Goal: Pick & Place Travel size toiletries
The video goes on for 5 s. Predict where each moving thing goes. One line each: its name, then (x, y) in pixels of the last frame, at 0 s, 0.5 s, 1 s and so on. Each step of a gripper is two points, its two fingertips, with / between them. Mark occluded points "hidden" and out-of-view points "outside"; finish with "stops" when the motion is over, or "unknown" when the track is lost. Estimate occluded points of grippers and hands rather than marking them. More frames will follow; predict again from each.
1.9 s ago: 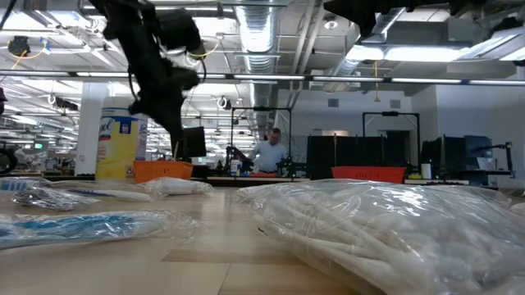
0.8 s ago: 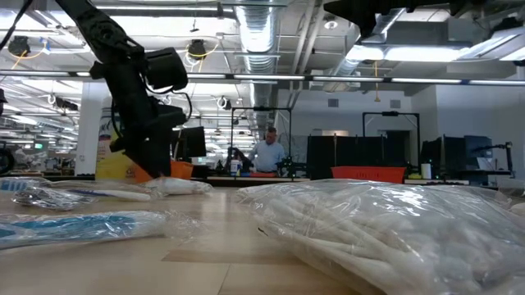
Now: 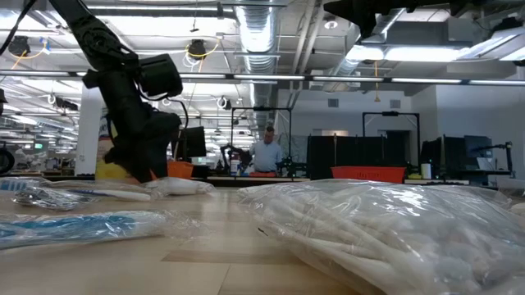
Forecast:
clear bag of cotton swabs: (178, 187) (189, 187) (198, 188) (204, 188) (212, 188) (216, 189) (231, 178) (255, 117) (260, 74) (253, 79) (250, 79)
robot's left gripper: (155, 187)/(166, 181) (171, 180)/(178, 173) (159, 190)/(168, 182) (166, 200)/(174, 190) (181, 197)/(188, 186) (186, 192)/(188, 189) (212, 169)/(212, 169) (234, 94)/(234, 94) (244, 29)/(244, 29) (232, 52)/(232, 52) (232, 52)/(232, 52)
robot's right gripper: outside/(325, 7) outside/(325, 7) outside/(325, 8) outside/(325, 8) outside/(325, 10) outside/(325, 11) outside/(325, 11) (329, 1)/(326, 18) (300, 22)/(298, 36) (275, 36)/(274, 50) (279, 51)/(279, 63)

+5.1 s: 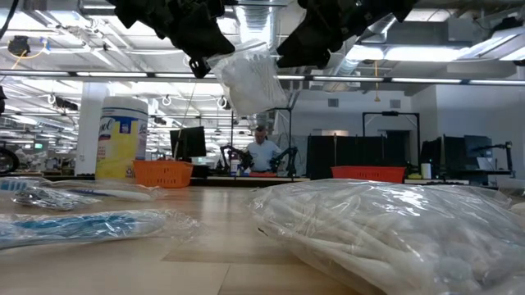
clear bag of cotton swabs: (249, 79) (262, 61) (266, 57) (265, 66) (266, 40) (273, 12) (272, 4) (268, 5) (263, 10) stops
robot's left gripper: (233, 52)/(233, 52) (244, 36)/(244, 36) (246, 32)/(246, 32) (237, 16)/(237, 14) outside (223, 5)/outside (242, 17)/(243, 3) (245, 17)/(246, 2) (245, 14)/(246, 1) (245, 14)/(246, 1) (251, 21)/(252, 8)
robot's right gripper: (279, 52)/(279, 64) (280, 54)/(280, 66) (281, 61)/(281, 63) (281, 68)/(281, 68) (274, 47)/(274, 47) (294, 10)/(294, 10) (290, 4)/(290, 5) (282, 5)/(282, 5) (281, 3)/(281, 4) (277, 8)/(277, 9) (277, 8)/(277, 9)

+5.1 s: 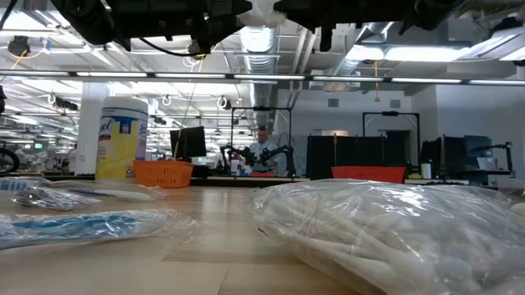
clear bag of cotton swabs: (261, 8) (262, 9) (267, 11) (279, 24) (283, 33) (292, 49) (291, 52) (308, 74) (334, 105) (352, 127) (362, 157)
robot's left gripper: (250, 19)/(252, 6) (251, 13)/(251, 12) (251, 14)/(251, 14) (256, 39)/(256, 38) (261, 44)/(261, 43) (268, 54)/(268, 53) (268, 54)/(268, 53) (256, 62)/(256, 52) (238, 41)/(237, 28) stops
robot's right gripper: (277, 8)/(277, 9) (276, 11)/(277, 13) outside/(298, 12) outside/(309, 2) (293, 11)/(295, 22) (297, 25)/(298, 34) (300, 35)/(301, 37) (317, 63)/(317, 63) (349, 95)/(349, 95) (361, 117)/(361, 117) (361, 143)/(361, 143)

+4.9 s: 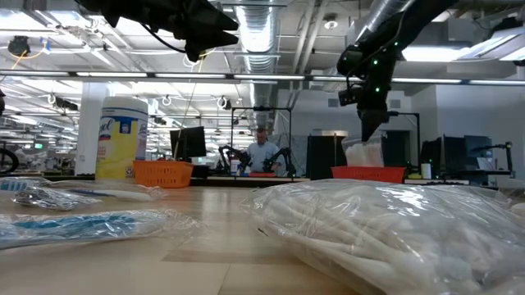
clear bag of cotton swabs: (363, 157) (354, 159) (359, 164) (363, 168) stops
robot's left gripper: (238, 40)/(238, 28) (238, 39)/(238, 28) (238, 39)/(238, 27) (238, 39)/(238, 28) (238, 39)/(238, 28) (238, 40)/(237, 29) (237, 41)/(237, 29) (237, 41)/(237, 30) (244, 42)/(245, 33) (250, 53)/(247, 36) (109, 74)/(103, 54)
robot's right gripper: (362, 139)/(362, 139) (354, 146)/(354, 146) (347, 142)/(347, 142) (347, 142)/(347, 141) (343, 141)/(343, 141) (317, 125)/(317, 125) (296, 63)/(296, 63) (303, 14)/(303, 14) outside outside outside

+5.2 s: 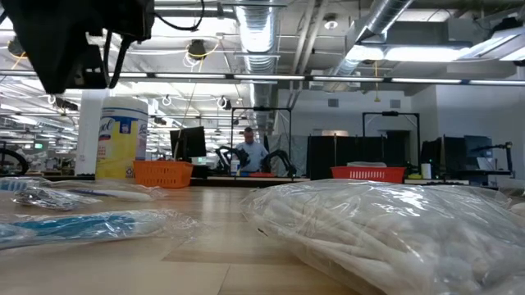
wrapped blue toothbrush: (70, 229) (70, 229) (70, 229) (70, 229) (70, 229) (70, 229) (70, 229) (70, 229) (70, 229) (64, 226) (37, 216)
robot's left gripper: (56, 95)/(47, 78) (96, 90)/(84, 75) outside outside outside outside outside (28, 81)/(28, 81) outside outside (10, 150)/(9, 150)

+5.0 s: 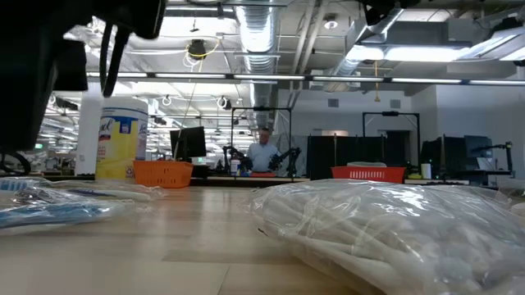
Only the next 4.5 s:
wrapped blue toothbrush: (37, 216) (34, 216) (33, 216) (30, 215) (53, 125) (101, 79) (154, 100) hidden hidden hidden
robot's left gripper: (10, 150)/(9, 150) outside outside outside (16, 172)/(16, 172) (182, 20)/(182, 20) (179, 80)/(180, 80) (187, 140)/(187, 140) (182, 158)/(183, 158) (177, 157)/(182, 158)
robot's right gripper: outside (349, 0)/(349, 0) (349, 1)/(349, 1) (349, 1)/(349, 1) (349, 1)/(349, 1) (350, 3)/(350, 3) (351, 7)/(351, 7) (350, 12)/(350, 12) (348, 20)/(348, 20) (348, 22)/(348, 22)

